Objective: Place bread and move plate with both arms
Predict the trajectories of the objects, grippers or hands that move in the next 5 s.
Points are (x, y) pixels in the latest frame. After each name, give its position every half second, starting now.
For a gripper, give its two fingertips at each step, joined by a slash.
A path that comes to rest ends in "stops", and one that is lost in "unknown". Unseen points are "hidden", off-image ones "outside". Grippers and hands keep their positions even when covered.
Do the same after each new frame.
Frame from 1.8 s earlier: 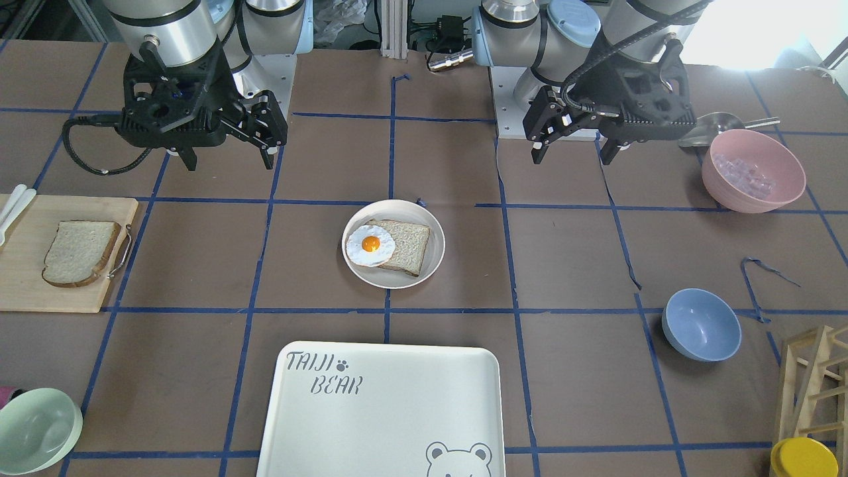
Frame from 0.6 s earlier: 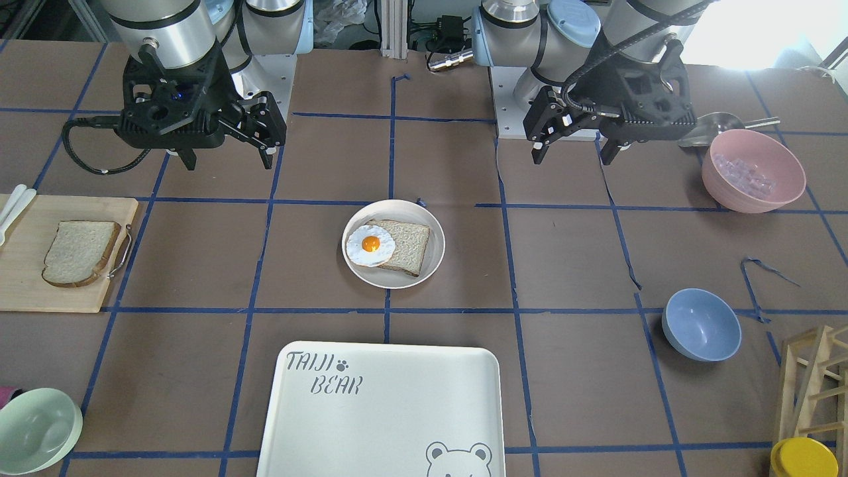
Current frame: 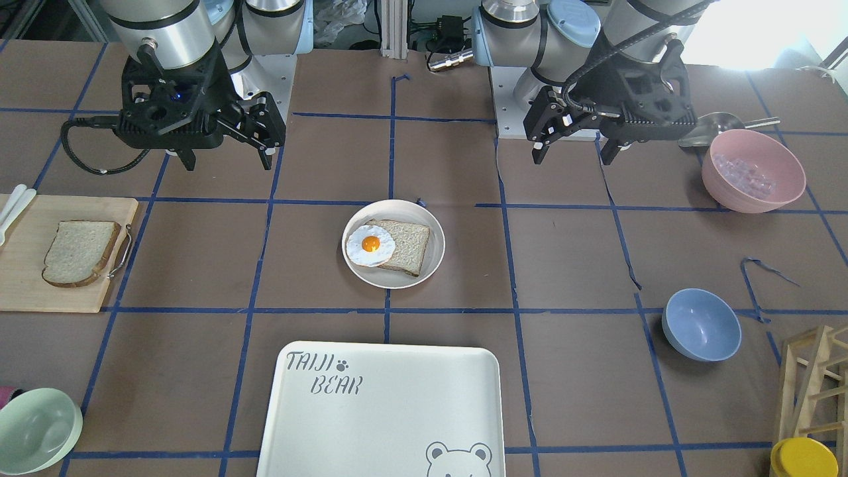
robot's right gripper: (266, 165)/(196, 165) (262, 166)/(193, 167) (259, 167)/(190, 167) (259, 167)/(190, 167) (223, 179)/(154, 177) (128, 210)/(72, 210) (68, 232)/(23, 235) (55, 250)/(15, 253) (66, 255)/(32, 257) (76, 255)/(41, 258) (81, 255)/(49, 257)

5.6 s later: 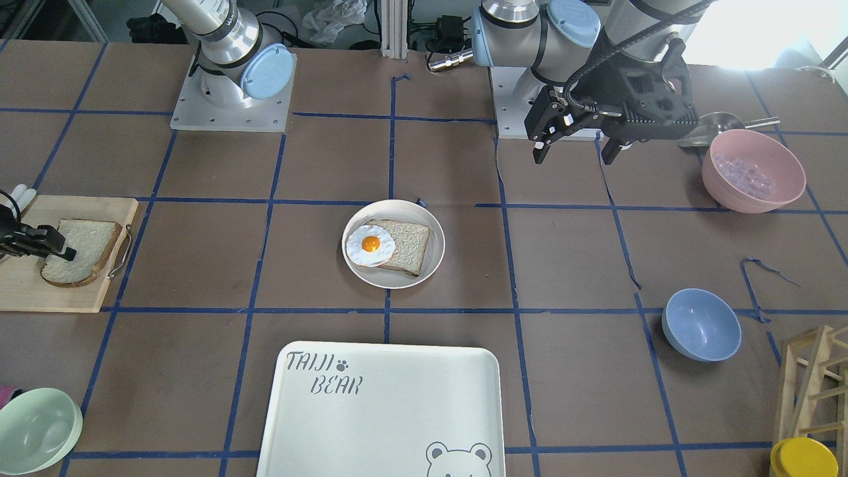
plain bread slice: (78, 252) (71, 247) (64, 242) (54, 237) (89, 236) (162, 238) (278, 240) (395, 242) (403, 244) (405, 248) (407, 254)
robot's right gripper: (74, 256)/(62, 257) (65, 255)/(61, 255) (55, 247)/(50, 247) (44, 239)/(39, 239) (52, 231)/(46, 232) (172, 240)/(166, 240) (345, 233)/(339, 234) (393, 232)/(388, 234) (399, 233)/(395, 235) (401, 236)/(396, 238) (395, 243)/(368, 249)

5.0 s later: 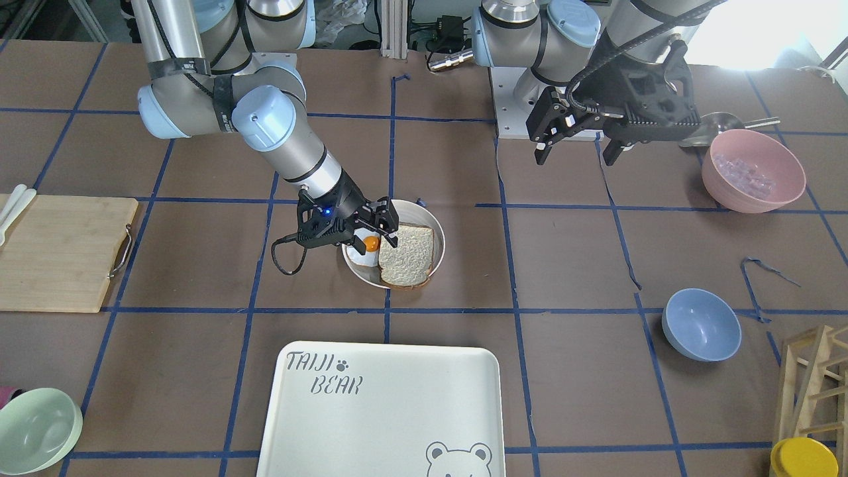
robot's left gripper: (601, 160)/(538, 160) (601, 160)/(538, 160) (601, 160)/(539, 160) (600, 157)/(538, 157) (599, 154)/(537, 154) (595, 155)/(535, 157) (558, 187)/(505, 196) (499, 231)/(453, 243) (471, 231)/(429, 237) (473, 235)/(435, 239) (473, 238)/(439, 241)
robot's right gripper: (393, 243)/(366, 250) (379, 258)/(341, 264) (336, 252)/(289, 256) (270, 213)/(210, 216) (255, 172)/(183, 177) (241, 167)/(169, 170) stops

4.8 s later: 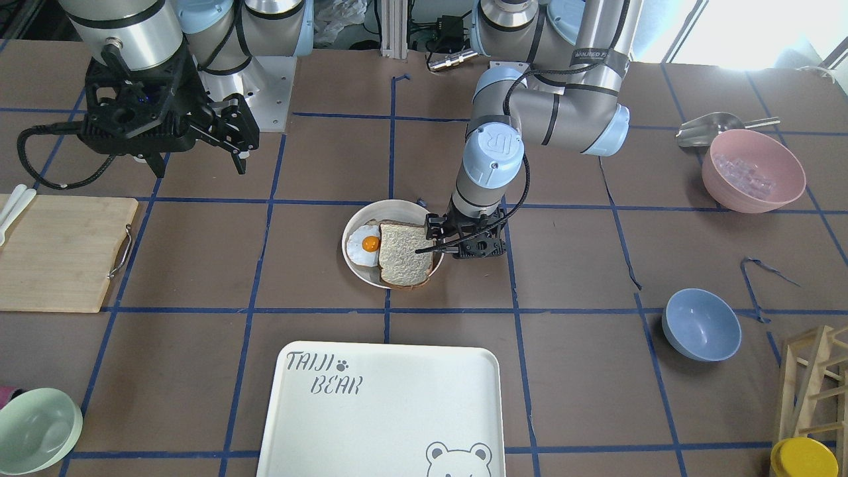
plain bread slice: (407, 254) (412, 255) (412, 268) (411, 288) (410, 311) (418, 358) (418, 394) (405, 411) (395, 425) stops
round white plate: (394, 244) (397, 245) (398, 257) (396, 278) (395, 300) (399, 348) (397, 383) (386, 399) (376, 413) stops
fried egg: (370, 245) (374, 246) (374, 261) (371, 284) (368, 310) (369, 358) (366, 393) (357, 409) (348, 423) stops
egg-topped bread slice: (400, 246) (404, 247) (404, 260) (403, 281) (402, 304) (407, 351) (405, 385) (394, 401) (384, 415) stops
robot's left gripper: (475, 237)/(437, 240) (464, 241)/(441, 243) (448, 244)/(444, 244) (449, 258)/(446, 258) (447, 286)/(444, 286) (457, 326)/(455, 327) (460, 372)/(458, 372) (446, 401)/(444, 402) (437, 388)/(427, 391) (476, 345)/(428, 354) (511, 226)/(455, 232)

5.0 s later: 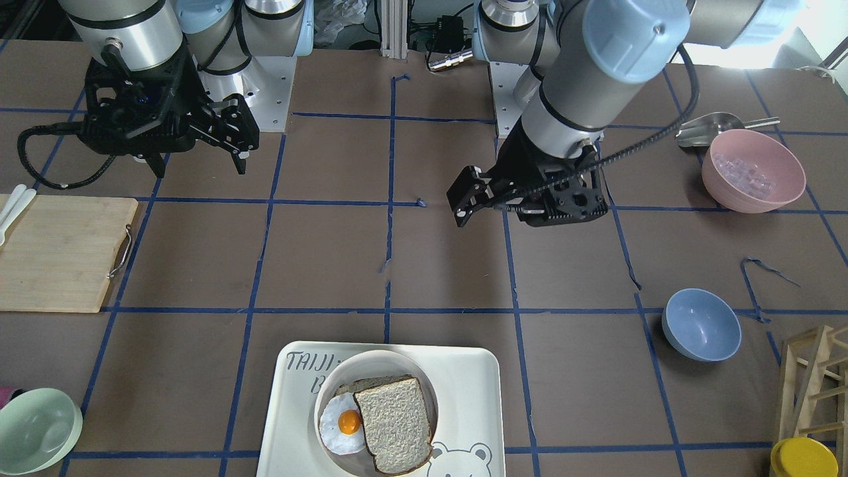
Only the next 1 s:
robot's left gripper: (515, 216)/(460, 222) (563, 173)/(503, 173) (586, 168)/(523, 168)

